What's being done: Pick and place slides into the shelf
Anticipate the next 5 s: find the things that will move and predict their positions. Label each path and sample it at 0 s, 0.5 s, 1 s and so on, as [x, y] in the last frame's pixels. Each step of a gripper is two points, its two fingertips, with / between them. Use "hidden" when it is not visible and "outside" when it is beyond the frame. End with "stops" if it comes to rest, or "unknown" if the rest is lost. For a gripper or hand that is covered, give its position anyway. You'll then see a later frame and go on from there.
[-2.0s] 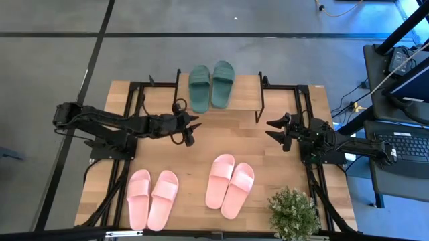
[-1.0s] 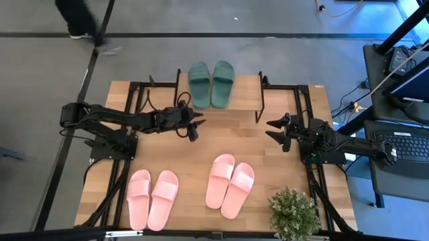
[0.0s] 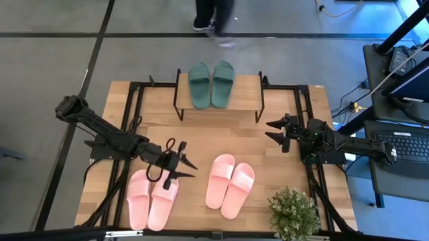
pink slide: [238, 190] [238, 190] [238, 190] [238, 190] [238, 190] [240, 187] [242, 183] [245, 175] [249, 149] [246, 140] [246, 135]
robot's left gripper: [197, 170]/[195, 177] [197, 171]/[195, 177] [200, 158]/[199, 165] [200, 148]/[200, 155] stops
robot's right gripper: [265, 133]/[266, 124] [269, 128]/[269, 119] [270, 127]/[271, 117] [253, 143]/[253, 131] [243, 180]/[243, 169] [238, 197]/[239, 187] [245, 183]/[246, 178] [247, 169]/[247, 169] [252, 141]/[252, 141] [247, 132]/[247, 132] [249, 125]/[249, 125]

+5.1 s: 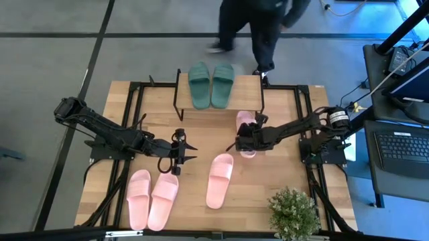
robot's right gripper: [249, 125]/[249, 125] [249, 124]/[249, 124] [249, 122]/[251, 120] [247, 121]/[248, 119] [248, 120]/[248, 118] [247, 121]/[248, 118] [246, 125]/[249, 119] [245, 126]/[249, 120] [243, 130]/[247, 124] [242, 155]/[244, 147] [241, 166]/[241, 158]

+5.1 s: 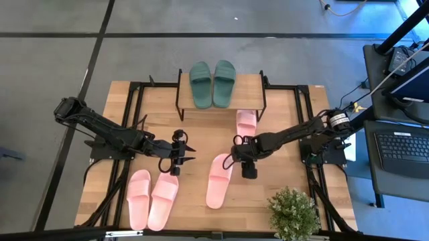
pink slide: [246, 129] [246, 121] [245, 114] [245, 107] stops
robot's right gripper: [242, 165]/[242, 158] [242, 155]/[243, 148] [241, 142]/[242, 135] [241, 136]/[243, 129] [241, 135]/[243, 128] [241, 135]/[242, 129] [238, 138]/[239, 131] [225, 160]/[225, 152] [224, 178]/[223, 170] [221, 182]/[220, 177] [221, 179]/[220, 176]

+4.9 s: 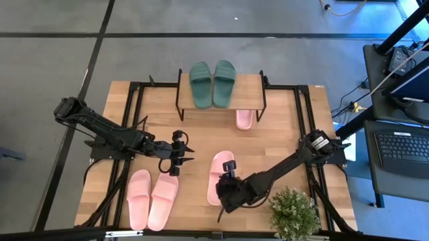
pink slide: [221, 177] [221, 177] [221, 177] [221, 177] [223, 174] [224, 159] [226, 144] [229, 133] [230, 129] stops
robot's right gripper: [220, 180]/[220, 177] [220, 178]/[220, 175] [222, 179]/[221, 172] [221, 176]/[221, 167] [224, 167]/[225, 163] [227, 150]/[227, 150] [227, 134]/[227, 134] [230, 123]/[230, 123] [232, 119]/[232, 119] [235, 119]/[235, 119] [233, 123]/[235, 118]

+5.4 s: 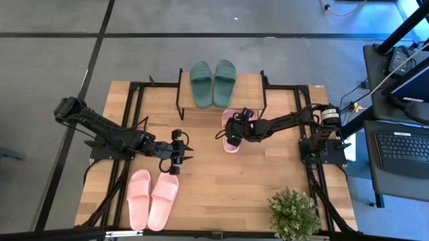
pink slide: [232, 129] [231, 132] [231, 134] [230, 136] [229, 137] [229, 137] [229, 137] [229, 125] [229, 108] stops
robot's right gripper: [232, 126]/[236, 118] [231, 130]/[234, 122] [231, 130]/[235, 122] [232, 135]/[235, 126] [229, 143]/[232, 134] [225, 178]/[223, 168] [225, 174]/[225, 165] [223, 155]/[225, 147] [226, 139]/[229, 131] [224, 144]/[226, 136] [245, 146]/[246, 135]

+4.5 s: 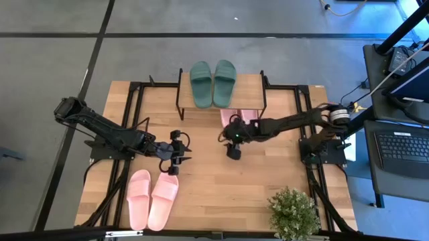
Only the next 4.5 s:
pink slide: [163, 200] [163, 200] [163, 200] [163, 200] [163, 200] [163, 200] [167, 192] [172, 184] [195, 151] [209, 134]
robot's left gripper: [192, 152]/[192, 158] [193, 156]/[192, 162] [188, 176]/[186, 183] [181, 199]/[179, 205] [174, 199]/[172, 205] [167, 195]/[166, 201] [165, 185]/[165, 187] [172, 172]/[172, 173] [194, 142]/[194, 142] [208, 124]/[208, 124]
robot's right gripper: [224, 144]/[226, 136] [245, 146]/[246, 135] [257, 143]/[259, 134] stops

